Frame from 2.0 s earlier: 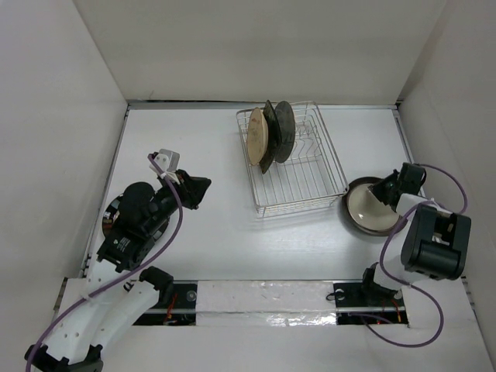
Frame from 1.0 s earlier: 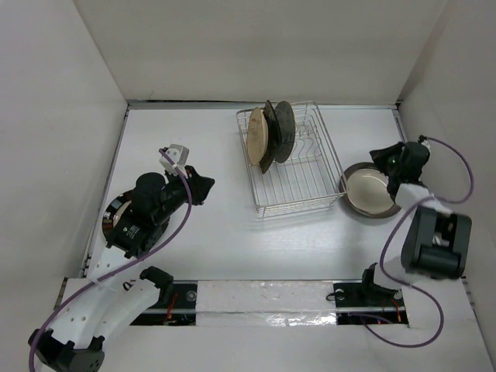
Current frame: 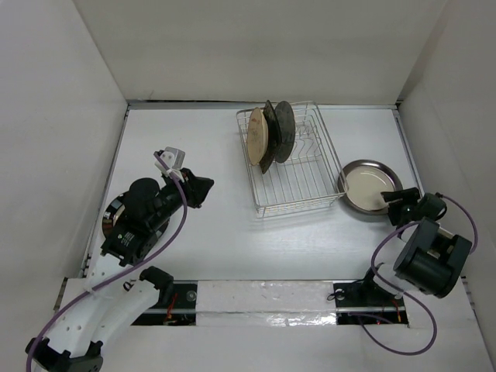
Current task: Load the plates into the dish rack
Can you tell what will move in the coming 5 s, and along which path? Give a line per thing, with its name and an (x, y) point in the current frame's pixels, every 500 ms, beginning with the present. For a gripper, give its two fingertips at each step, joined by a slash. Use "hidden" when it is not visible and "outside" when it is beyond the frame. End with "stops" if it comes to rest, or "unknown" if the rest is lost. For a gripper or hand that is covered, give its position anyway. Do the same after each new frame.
cream plate with metallic rim: (370, 187) (368, 182) (383, 161) (350, 98) (317, 117) (304, 124) (301, 126) stops
robot's left gripper: (210, 179)/(213, 180) (211, 179)/(214, 180) (212, 179)/(215, 180) (212, 179)/(215, 180) (212, 179)/(215, 180) (212, 179)/(215, 180) (211, 179)/(214, 180) (211, 179)/(214, 179) (207, 177)/(209, 178) (159, 171)/(165, 170) (149, 172)/(160, 170)
robot's right gripper: (382, 193)/(386, 207) (380, 196)/(380, 196) (407, 177)/(407, 177) (368, 103)/(368, 103) (339, 112)/(339, 112) (318, 114)/(318, 114) (314, 116)/(315, 116) (303, 115)/(311, 115) (304, 101)/(304, 101) (211, 188)/(211, 188) (171, 212)/(182, 211)

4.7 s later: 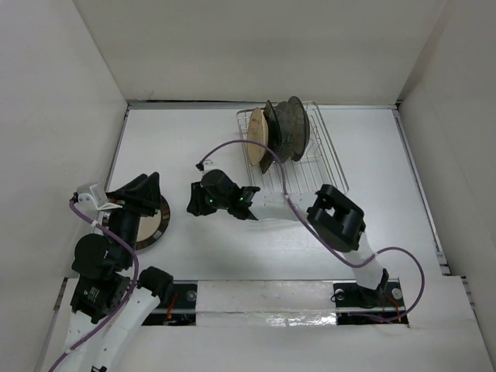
cream plate with dark striped rim: (136, 220) (136, 220) (136, 220) (150, 221) (168, 178) (253, 101) (329, 78) (339, 91) (334, 108) (326, 114) (319, 122)
robot's left gripper: (145, 172)/(156, 171) (153, 172)/(165, 171) (154, 172)/(166, 171) (154, 173)/(165, 172) (146, 173)/(157, 171) (148, 171)/(159, 169) (163, 169)/(174, 167) (167, 168)/(177, 166) (169, 168)/(179, 166) (170, 168)/(181, 167) (173, 168)/(184, 167)
robot's right gripper: (189, 207)/(195, 205) (164, 215)/(174, 214) (157, 218)/(161, 219) (171, 220)/(171, 220) (190, 183)/(191, 183) (260, 119)/(260, 119) (356, 87)/(357, 87) (358, 107)/(358, 107) (351, 115)/(351, 115) (343, 119)/(343, 119) (334, 125)/(334, 125)

